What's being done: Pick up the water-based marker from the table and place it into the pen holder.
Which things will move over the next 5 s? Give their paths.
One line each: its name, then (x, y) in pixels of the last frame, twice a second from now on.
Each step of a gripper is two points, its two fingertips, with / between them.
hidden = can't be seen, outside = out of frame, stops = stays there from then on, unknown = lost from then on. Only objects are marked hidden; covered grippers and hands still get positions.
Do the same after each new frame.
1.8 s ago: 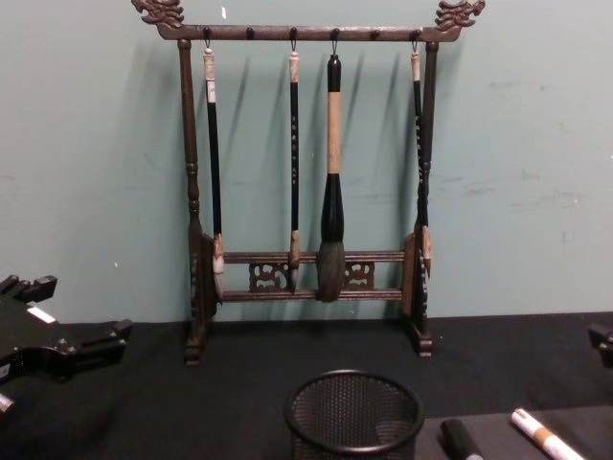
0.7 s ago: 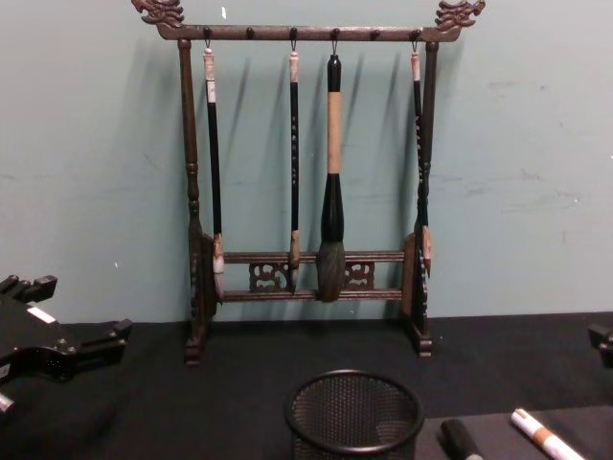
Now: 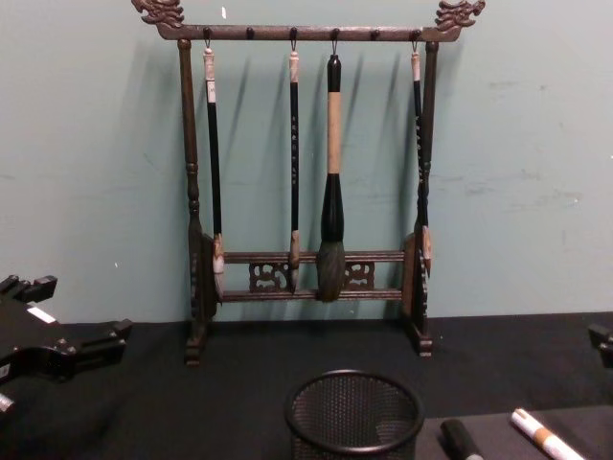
robot's right gripper: (599, 333)/outside (600, 338)/outside (564, 354)/outside (518, 394)/(579, 363) (509, 432)/(568, 401) (514, 452)/(574, 420) (516, 458)/(576, 428) (517, 458)/(577, 427) (517, 458)/(575, 428) (529, 451)/(562, 434) (543, 446)/(554, 439)

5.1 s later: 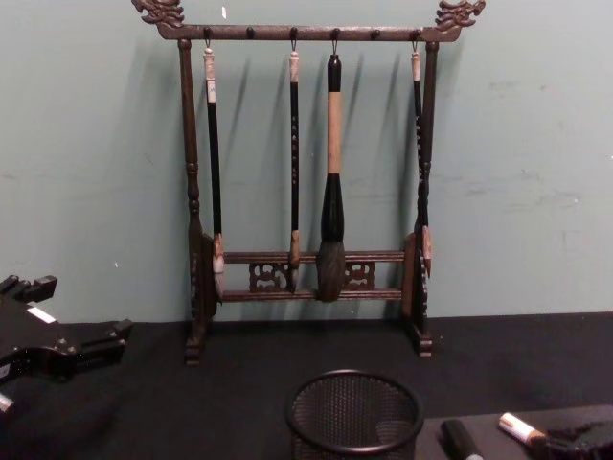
white marker with gold band: (564, 458) (559, 385) (487, 291) (401, 262) (354, 296) (331, 321) (321, 348) (319, 357) (336, 403) stops
silver marker with black cap: (474, 458) (474, 458) (462, 458) stops
robot's right gripper: (543, 446)/(554, 439) (530, 362)/(542, 356) (453, 258)/(465, 251) (372, 224)/(385, 220) (324, 257)/(336, 253) (299, 282)/(311, 278) (287, 311)/(299, 306) (286, 315)/(301, 310) (267, 319)/(313, 301) (270, 307)/(336, 282) (390, 284)/(455, 263)

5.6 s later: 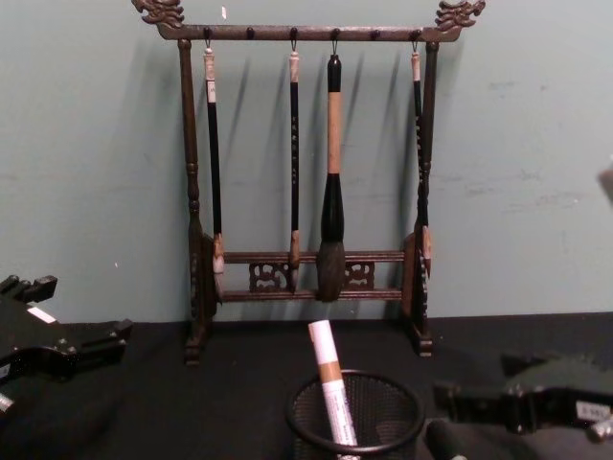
silver marker with black cap: (459, 458) (459, 458) (459, 458) (459, 458) (459, 458) (459, 458) (459, 458) (465, 447) (483, 381) (442, 307) (379, 311)
robot's right gripper: (442, 395)/(507, 363) (435, 449)/(501, 412) outside/(490, 429) outside/(486, 436) outside/(486, 439) outside/(481, 441) outside/(467, 449) outside/(463, 451) (453, 345)/(469, 339) (406, 257)/(423, 252) (330, 265)/(348, 259)

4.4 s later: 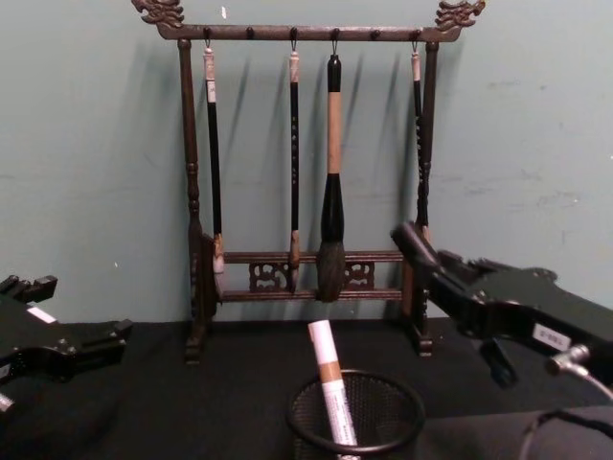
white marker with gold band: (336, 403) (336, 403) (336, 403) (336, 403) (341, 403) (362, 401) stops
silver marker with black cap: (455, 306) (392, 311) (349, 323) (340, 342) (337, 359) (337, 410) stops
robot's right gripper: (420, 266)/(437, 261) (340, 258)/(358, 253) (314, 281)/(331, 275) (302, 305)/(320, 299) (302, 307)/(320, 300) (283, 311)/(332, 293) (276, 314)/(346, 288) (397, 252)/(467, 232) (496, 333)/(570, 307) (492, 359)/(565, 330) (491, 357)/(563, 328)

